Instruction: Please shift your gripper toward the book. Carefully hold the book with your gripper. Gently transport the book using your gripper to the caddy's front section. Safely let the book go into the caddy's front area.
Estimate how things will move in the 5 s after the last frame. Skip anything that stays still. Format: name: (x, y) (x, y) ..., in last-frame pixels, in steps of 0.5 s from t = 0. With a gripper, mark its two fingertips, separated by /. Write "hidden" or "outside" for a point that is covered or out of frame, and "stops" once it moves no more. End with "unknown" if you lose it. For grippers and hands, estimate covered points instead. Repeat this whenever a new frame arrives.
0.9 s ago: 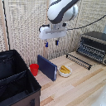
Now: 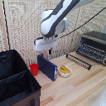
dark blue book: (47, 68) (47, 68) (47, 68) (47, 68) (47, 68) (46, 62) (48, 51) (53, 41) (58, 34) (60, 30) (55, 31)
gripper: (50, 54)/(43, 57) (51, 59)/(43, 61) (50, 63)/(43, 66) (49, 64)/(44, 66) (47, 65)/(46, 65) (46, 59)/(44, 59) (47, 47)/(45, 48) (53, 36)/(51, 37) (58, 28)/(56, 29) (60, 26)/(57, 26) (57, 27)/(54, 27)

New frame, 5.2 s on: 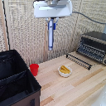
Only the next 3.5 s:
dark blue book: (51, 33) (42, 40) (35, 44) (30, 46) (26, 47) (22, 56) (15, 68) (12, 77)
gripper: (53, 30)/(50, 30) (45, 36)/(42, 35) (38, 39)/(36, 39) (34, 38)/(32, 38) (31, 41)/(29, 40) (28, 49)/(25, 48) (20, 60)/(18, 59) (15, 70)/(13, 69)

